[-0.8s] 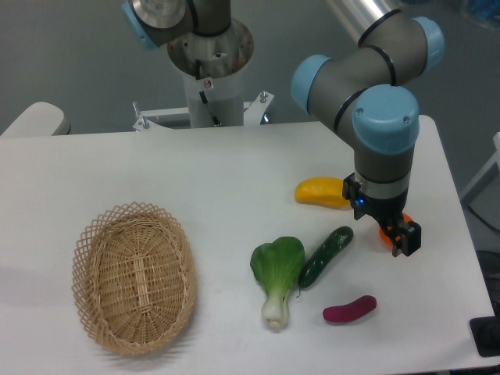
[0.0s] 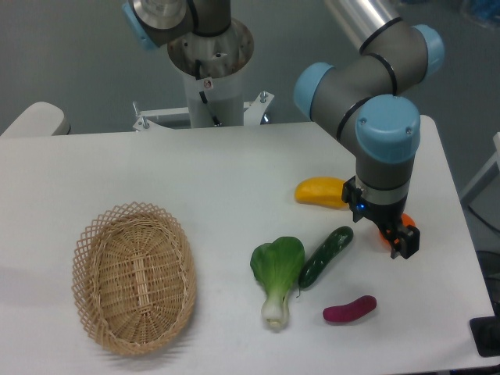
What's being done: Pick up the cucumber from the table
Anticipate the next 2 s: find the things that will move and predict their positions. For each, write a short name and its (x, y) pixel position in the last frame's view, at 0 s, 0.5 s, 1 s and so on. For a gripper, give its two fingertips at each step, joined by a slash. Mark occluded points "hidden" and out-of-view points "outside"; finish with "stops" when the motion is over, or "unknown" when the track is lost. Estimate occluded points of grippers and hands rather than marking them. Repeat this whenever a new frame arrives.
gripper: (394, 253)/(360, 220) (395, 258)/(361, 225) (376, 261)/(341, 236) (359, 255)/(326, 231) (347, 251)/(332, 240)

